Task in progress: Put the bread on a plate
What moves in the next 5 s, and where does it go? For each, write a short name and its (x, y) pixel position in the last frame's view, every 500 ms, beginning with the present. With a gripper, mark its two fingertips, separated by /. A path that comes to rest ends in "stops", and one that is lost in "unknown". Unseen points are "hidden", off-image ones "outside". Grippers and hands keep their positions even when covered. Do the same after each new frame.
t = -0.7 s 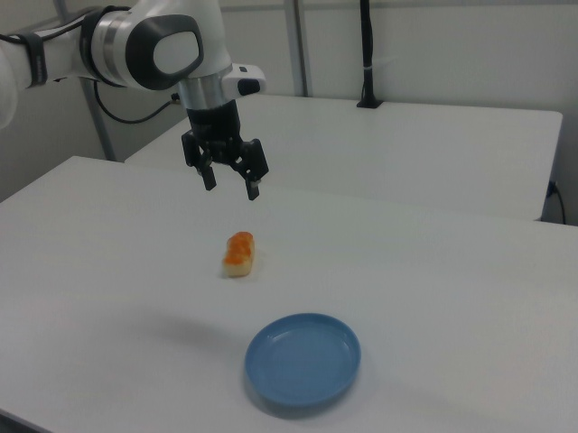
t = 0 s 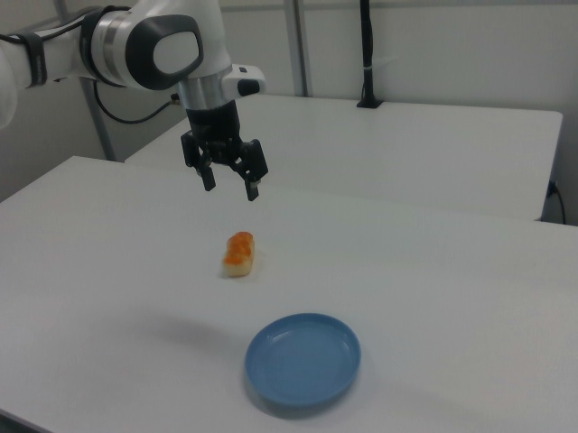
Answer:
orange-topped bread loaf: (239, 254) (239, 254) (239, 254) (239, 254) (239, 254) (239, 254) (239, 254) (239, 254) (241, 232) (247, 214) (259, 229)
gripper: (253, 199)/(214, 190) (253, 200)/(213, 191) (252, 200)/(213, 191) (245, 202)/(205, 195) (250, 215)/(212, 210) (252, 241)/(215, 240) (254, 253)/(218, 253) (250, 261)/(230, 261) (249, 243)/(235, 243) (256, 217)/(239, 216) (272, 239)/(254, 235)

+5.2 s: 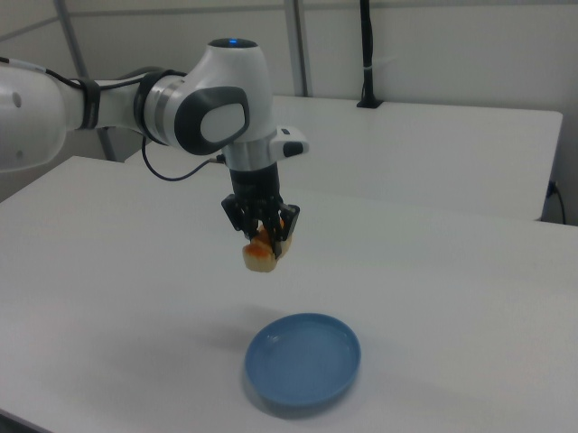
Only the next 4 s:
orange-topped bread loaf: (267, 246) (279, 278) (290, 311) (300, 340) (299, 344) (299, 347) stops
gripper: (278, 256)/(260, 252) (296, 301)/(277, 297) (311, 336)/(292, 332) (316, 351)/(289, 345) (325, 349)/(281, 339) (321, 292)/(277, 282) (291, 225)/(249, 218) (248, 207)/(209, 202) (230, 202)/(192, 197)

